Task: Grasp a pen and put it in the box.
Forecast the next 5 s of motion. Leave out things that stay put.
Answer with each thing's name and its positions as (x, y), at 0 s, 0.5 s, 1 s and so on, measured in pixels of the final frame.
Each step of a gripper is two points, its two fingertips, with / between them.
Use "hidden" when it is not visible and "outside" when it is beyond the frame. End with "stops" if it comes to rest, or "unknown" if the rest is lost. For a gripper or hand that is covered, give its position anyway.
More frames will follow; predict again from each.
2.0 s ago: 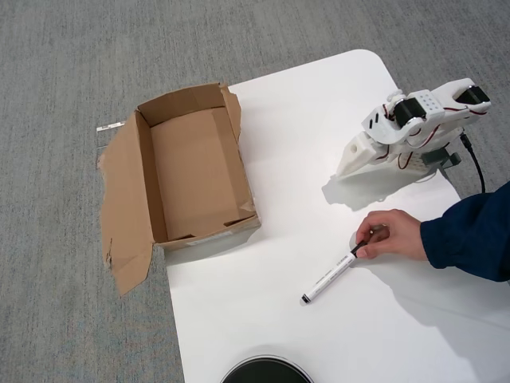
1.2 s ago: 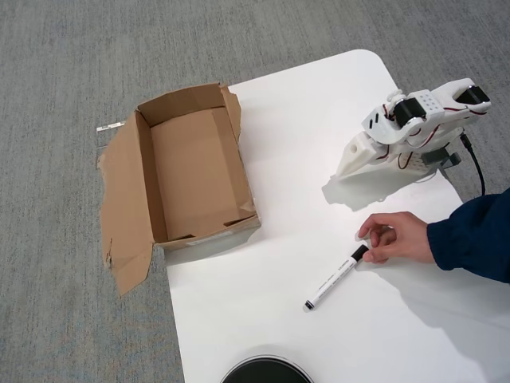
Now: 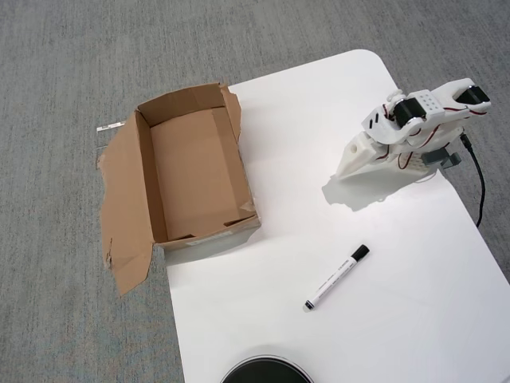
gripper: (337, 174)/(337, 174) (337, 174)/(337, 174) (337, 174)/(337, 174) (337, 174)/(337, 174) (337, 174)/(337, 174) (337, 174)/(337, 174) (337, 174)/(337, 174) (332, 170)/(332, 170) (330, 158)/(330, 158) (332, 153)/(332, 153) (304, 179)/(304, 179)

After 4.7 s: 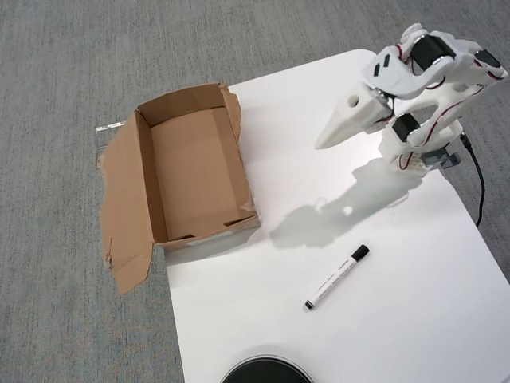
gripper: (314, 150)/(314, 150) (306, 187)/(306, 187) (305, 186)/(305, 186) (305, 185)/(305, 185) (307, 187)/(307, 187) (328, 171)/(328, 171) (330, 173)/(330, 173) (333, 181)/(333, 181) (339, 183)/(339, 183) (342, 201)/(342, 201) (354, 236)/(354, 236)

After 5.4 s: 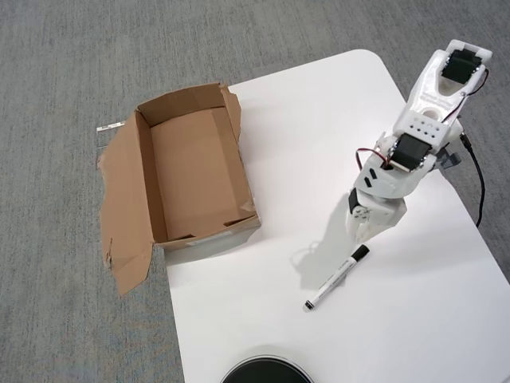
white marker pen with black cap: (336, 277) (336, 277) (336, 277) (336, 277) (336, 277) (336, 277) (336, 277) (336, 277) (336, 277) (336, 281) (337, 287)
gripper: (355, 245)/(355, 245) (350, 266)/(346, 265) (366, 277)/(347, 269) (363, 295)/(345, 285) (362, 294)/(344, 285) (352, 290)/(335, 280) (350, 286)/(334, 276) (350, 287)/(334, 277) (353, 288)/(337, 278) (352, 286)/(340, 279) (352, 286)/(348, 284)

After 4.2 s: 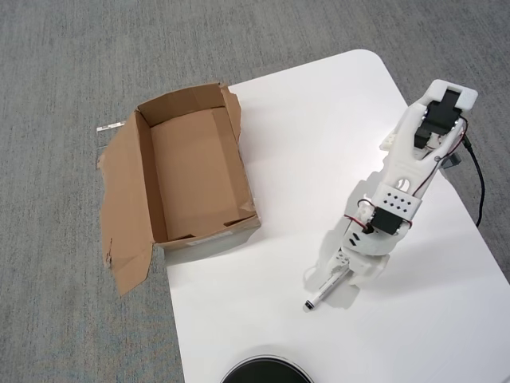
white marker pen with black cap: (336, 277) (337, 283) (337, 290) (337, 296) (269, 266) (208, 186) (191, 172) (174, 158) (189, 177) (198, 191) (197, 195)
gripper: (352, 287)/(336, 278) (352, 286)/(348, 284) (352, 286)/(348, 284) (348, 296)/(343, 294) (280, 269)/(275, 265) (218, 194)/(216, 189) (181, 166)/(181, 161) (180, 165)/(180, 161) (191, 178)/(191, 175) (191, 179)/(190, 163) (191, 202)/(188, 184)

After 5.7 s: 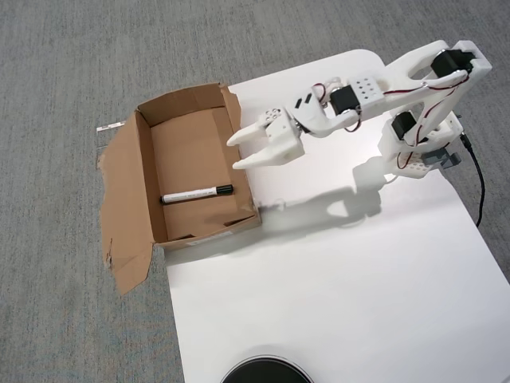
gripper: (233, 168)/(228, 149) (275, 155)/(268, 137) (296, 153)/(289, 136) (299, 154)/(292, 137) (308, 171)/(302, 155) (317, 173)/(314, 159) (324, 173)/(332, 167) (336, 168)/(347, 165) (337, 166)/(337, 166) stops

